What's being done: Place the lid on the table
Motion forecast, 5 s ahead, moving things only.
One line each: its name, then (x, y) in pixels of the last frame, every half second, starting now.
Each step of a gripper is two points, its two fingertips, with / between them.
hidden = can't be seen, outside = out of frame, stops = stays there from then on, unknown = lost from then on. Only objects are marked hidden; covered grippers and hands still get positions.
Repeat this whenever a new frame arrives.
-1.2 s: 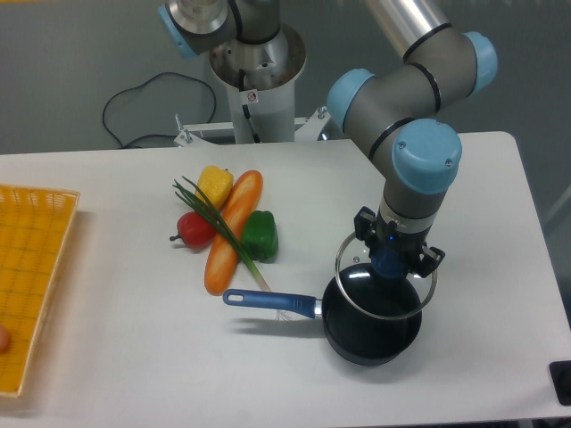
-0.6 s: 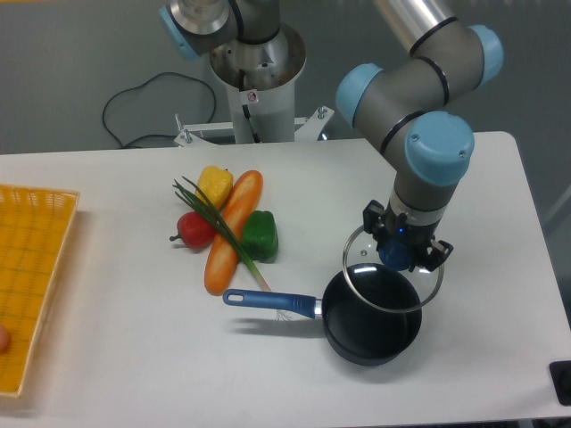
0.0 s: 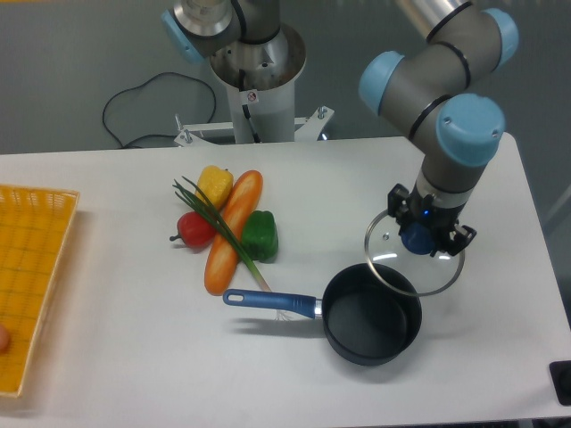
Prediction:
glass lid with blue knob: (415, 251) (431, 237) (443, 226) (442, 226) (441, 227) (440, 231) (439, 234) stops
gripper: (430, 251)/(407, 235) (447, 235)/(425, 218) (461, 226)/(440, 209) (455, 226)/(436, 209) (454, 227)/(436, 210) (454, 233)/(436, 217) (452, 236)/(434, 219) stops

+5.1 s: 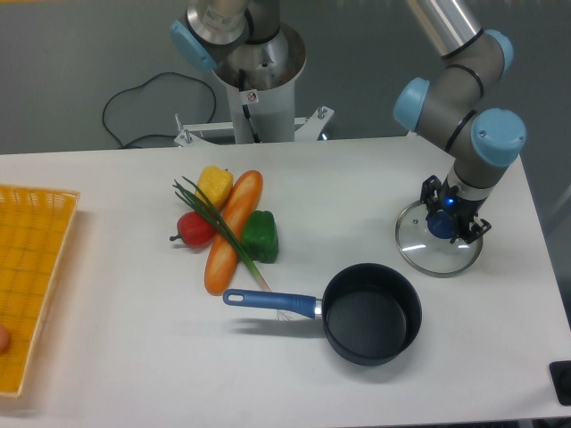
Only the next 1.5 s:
gripper: (454, 239)/(432, 218) (460, 242)/(428, 213) (465, 241)/(432, 211) (471, 240)/(436, 210)

